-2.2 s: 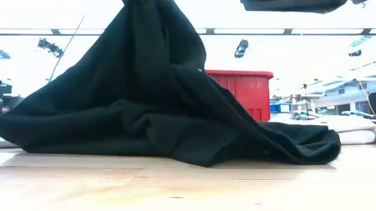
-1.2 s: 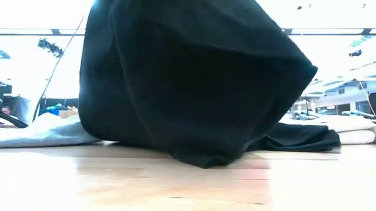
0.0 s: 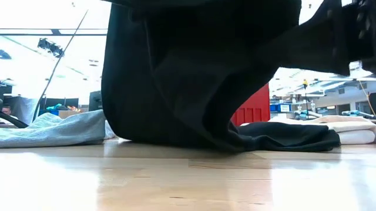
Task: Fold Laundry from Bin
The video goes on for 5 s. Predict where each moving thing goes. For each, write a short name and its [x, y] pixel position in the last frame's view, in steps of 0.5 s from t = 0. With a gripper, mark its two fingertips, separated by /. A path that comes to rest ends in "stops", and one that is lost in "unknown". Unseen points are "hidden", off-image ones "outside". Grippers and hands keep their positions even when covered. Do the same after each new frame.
black garment: [191, 67] [182, 70] [189, 66] [182, 79] [188, 103] [197, 104] [186, 95] [184, 75] [203, 80] [238, 70] [245, 67]
robot's right gripper: [252, 58]/[266, 55] [203, 46]/[221, 54] outside outside outside outside outside outside outside outside outside

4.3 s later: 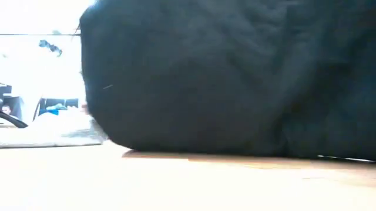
black garment: [235, 72] [242, 68] [249, 64] [251, 62] [239, 66] [239, 72] [212, 98] [245, 106] [264, 114] [263, 121] [262, 127]
robot's left gripper: outside outside outside outside outside outside outside outside outside [198, 54]/[172, 42] [206, 75]/[191, 71]
robot's right gripper: outside outside outside outside outside outside outside outside outside outside/[371, 55] [277, 116]/[284, 113]

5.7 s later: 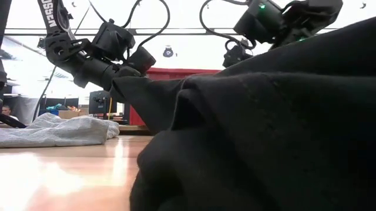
black garment: [264, 130] [264, 130] [257, 130] [255, 131] [253, 133] [245, 134] [216, 131] [204, 127] [200, 129] [194, 116] [188, 105]
robot's left gripper: [177, 108]/[174, 107] [174, 114]/[172, 113] [177, 108]/[175, 106] [167, 108]/[167, 107] [158, 124]/[158, 124] [144, 135]/[147, 140] [145, 100]/[149, 106] [155, 132]/[155, 136] [150, 137]/[152, 141] [149, 137]/[151, 140] [161, 105]/[160, 108]
robot's right gripper: [223, 123]/[228, 120] [227, 116]/[229, 116] [199, 141]/[202, 138] [201, 97]/[203, 97] [217, 103]/[218, 105] [253, 121]/[246, 125] [266, 132]/[261, 132] [184, 97]/[187, 100] [194, 145]/[188, 149] outside [296, 22]/[278, 45]

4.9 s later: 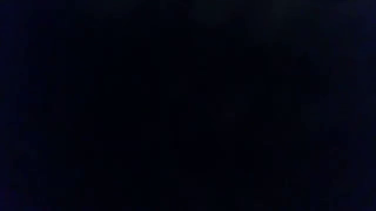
black garment: [188, 105] [188, 105] [188, 105] [188, 105] [188, 105] [188, 105] [226, 96] [245, 81] [261, 111] [264, 134] [263, 135]
robot's left gripper: [158, 114]/[158, 117] [152, 69]/[142, 61] [55, 16]/outside [34, 75]/outside outside outside outside outside [216, 13]/[216, 13] [168, 86]/[168, 86] [164, 93]/[164, 93]
robot's right gripper: [285, 17]/[268, 40] [341, 20]/[317, 44] outside/[309, 16] outside/[312, 21] outside/[310, 18] outside/[310, 18] outside outside outside outside outside/[364, 120]

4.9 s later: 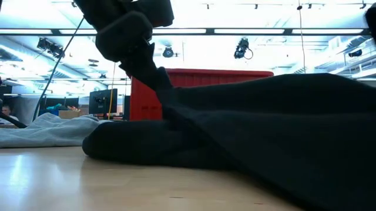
black garment: [264, 135] [259, 137] [245, 111] [223, 69] [206, 76] [188, 96] [189, 105] [191, 118] [198, 124] [207, 130] [209, 142]
robot's left gripper: [164, 93]/[164, 93] [162, 93]/[162, 93] [167, 17]/[166, 17] outside outside outside outside [131, 10]/[131, 10] [120, 54]/[120, 54] [124, 70]/[124, 70] [129, 68]/[128, 73]
robot's right gripper: outside outside/[370, 171] outside outside outside outside outside [245, 29]/[245, 30] [227, 53]/[227, 54] [229, 65]/[228, 66] [227, 63]/[225, 65]

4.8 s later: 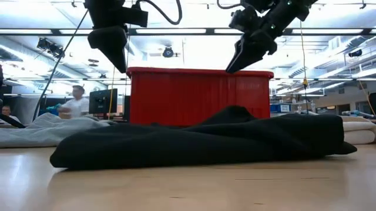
black garment: [209, 142] [209, 142] [209, 142] [209, 141] [204, 127] [212, 88] [219, 75] [213, 72] [202, 75] [230, 76] [255, 82]
robot's left gripper: [124, 69]/[124, 73] [145, 83]/[133, 78] [143, 109]/[110, 103] [127, 167]/[86, 186] [106, 48]/[101, 45] [131, 14]/[129, 12] outside outside [49, 14]/[34, 4] outside [200, 7]/[199, 2]
robot's right gripper: [229, 71]/[227, 71] [240, 55]/[233, 61] [275, 49]/[266, 60] [267, 82]/[256, 86] [272, 18]/[256, 26] outside/[248, 9] [294, 81]/[268, 62] [329, 102]/[326, 100] outside outside outside

